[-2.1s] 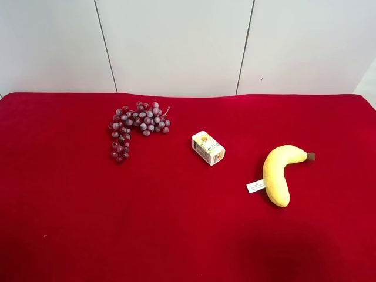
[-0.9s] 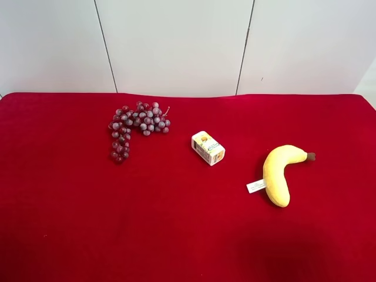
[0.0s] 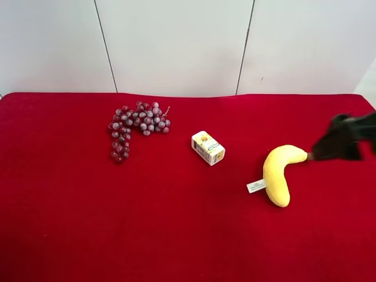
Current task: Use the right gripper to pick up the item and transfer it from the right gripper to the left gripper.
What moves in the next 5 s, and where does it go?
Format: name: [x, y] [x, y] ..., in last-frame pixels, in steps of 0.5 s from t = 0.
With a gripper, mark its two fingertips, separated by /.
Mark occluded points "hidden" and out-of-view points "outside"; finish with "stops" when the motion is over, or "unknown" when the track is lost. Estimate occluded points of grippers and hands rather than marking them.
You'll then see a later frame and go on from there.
yellow plush banana: [281, 170] [281, 170] [281, 170] [283, 161] [283, 140] [231, 135] [179, 130] [140, 138] [130, 134] [120, 132] [110, 129]
left gripper: outside outside outside outside outside outside outside [72, 135]/[53, 157] [118, 95]/[98, 138] [123, 102]/[107, 126] [128, 109]/[116, 113]
right gripper: [313, 156]/[355, 159] [270, 191]/[317, 183] [262, 203]/[303, 196] [278, 195]/[297, 189] [284, 176]/[301, 170] [246, 174]/[259, 184] [209, 171]/[217, 198] [179, 182]/[200, 226] [172, 179]/[194, 224] [160, 178]/[183, 223] [149, 177]/[172, 223]

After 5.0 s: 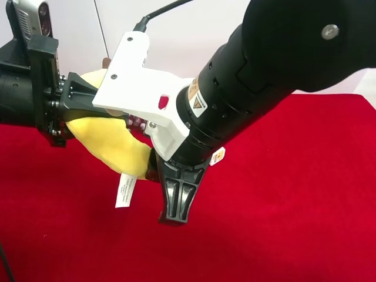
yellow plush banana: [110, 129] [114, 133] [115, 134] [115, 134] [115, 135] [115, 135] [115, 135] [104, 148] [92, 162] [87, 162] [92, 164]
left gripper: [128, 109]/[116, 113] [129, 109]/[116, 114] [129, 110]/[116, 114] [129, 110]/[116, 114] [129, 110]/[116, 115] [129, 110]/[116, 115] [129, 110]/[116, 115] [117, 129]/[105, 133] [105, 147]/[94, 152] [103, 143]/[79, 158] [93, 126]/[57, 145]
right gripper: [149, 177]/[172, 223] [170, 208]/[196, 204] [244, 198]/[271, 118] outside outside outside outside outside outside outside outside

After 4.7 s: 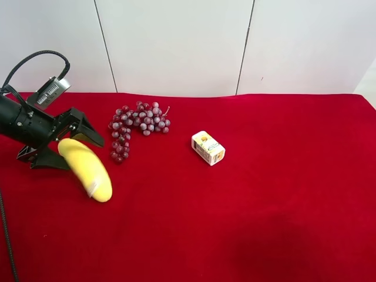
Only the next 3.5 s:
yellow plush banana: [86, 167] [97, 162] stops
left gripper: [103, 143]/[69, 167] [85, 113]/[47, 128] outside outside outside outside outside outside

